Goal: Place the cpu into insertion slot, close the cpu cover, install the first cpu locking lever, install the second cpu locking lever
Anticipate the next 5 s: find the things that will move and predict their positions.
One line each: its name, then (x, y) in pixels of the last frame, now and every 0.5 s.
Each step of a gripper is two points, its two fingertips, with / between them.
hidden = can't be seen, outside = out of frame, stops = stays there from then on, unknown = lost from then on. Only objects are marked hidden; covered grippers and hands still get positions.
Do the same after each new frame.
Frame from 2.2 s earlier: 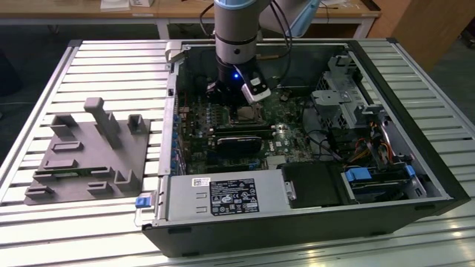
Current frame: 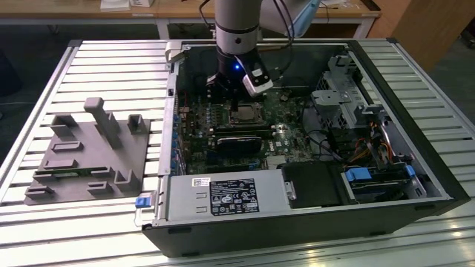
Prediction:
gripper: (235, 113)/(235, 113) (239, 113)/(239, 113) (243, 113)/(243, 113) (246, 113)/(246, 113) (246, 111)/(246, 111) (247, 108)/(246, 108) (247, 107)/(246, 107) (247, 107)/(246, 107) (246, 107)/(246, 108) (245, 108)/(244, 108) (242, 108)/(242, 108)

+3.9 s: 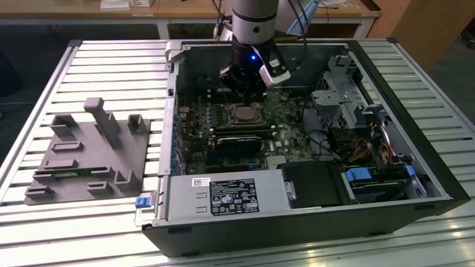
gripper: (247, 107)/(246, 107) (245, 108)/(245, 108) (242, 108)/(242, 108) (238, 108)/(238, 108) (234, 108)/(234, 108) (230, 109)/(230, 109) (225, 109)/(225, 109) (222, 107)/(222, 107) (221, 104)/(221, 104) (221, 100)/(221, 100) (220, 98)/(220, 98)

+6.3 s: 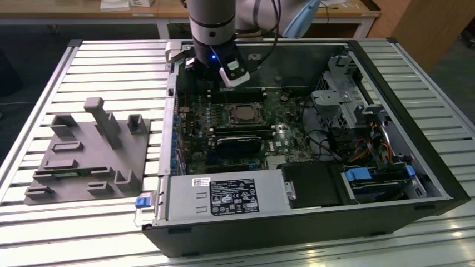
thin metal cpu locking lever: (223, 93) (227, 93) (234, 93) (238, 95) (241, 97) stops
gripper: (218, 93)/(218, 93) (222, 92)/(222, 92) (231, 92)/(230, 92) (239, 92)/(239, 92) (244, 91)/(244, 91) (245, 91)/(244, 91) (245, 92)/(245, 92) (246, 94)/(246, 94) (247, 95)/(246, 95) (246, 97)/(246, 97) (246, 99)/(246, 99)

